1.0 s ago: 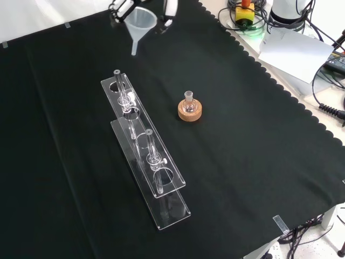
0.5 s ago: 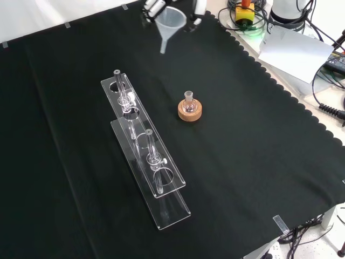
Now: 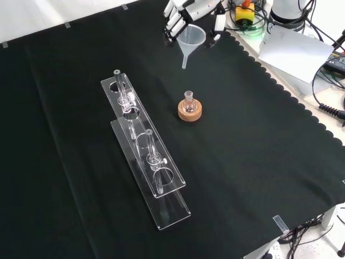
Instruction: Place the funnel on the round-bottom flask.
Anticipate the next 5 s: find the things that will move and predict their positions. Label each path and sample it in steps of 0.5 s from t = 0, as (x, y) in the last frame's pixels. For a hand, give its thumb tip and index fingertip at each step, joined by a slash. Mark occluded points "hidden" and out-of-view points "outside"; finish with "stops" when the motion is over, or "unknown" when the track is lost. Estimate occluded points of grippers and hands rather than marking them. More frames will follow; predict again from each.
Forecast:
translucent plastic funnel: (190, 42) (194, 58) (194, 63) (194, 66) (193, 68) (190, 71) (189, 74) (189, 76) stops
white five-fingered robot hand: (207, 46)/(171, 43) (210, 62)/(176, 63) (210, 67)/(176, 68) (209, 70)/(176, 72) (208, 72)/(175, 74) (205, 74)/(173, 77) (204, 77)/(172, 80) (204, 79)/(172, 82) stops

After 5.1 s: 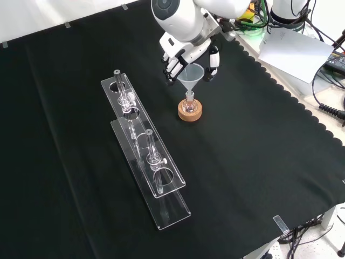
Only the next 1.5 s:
white five-fingered robot hand: (205, 80)/(171, 84) (209, 81)/(171, 84) (212, 79)/(170, 81) (212, 76)/(169, 76)

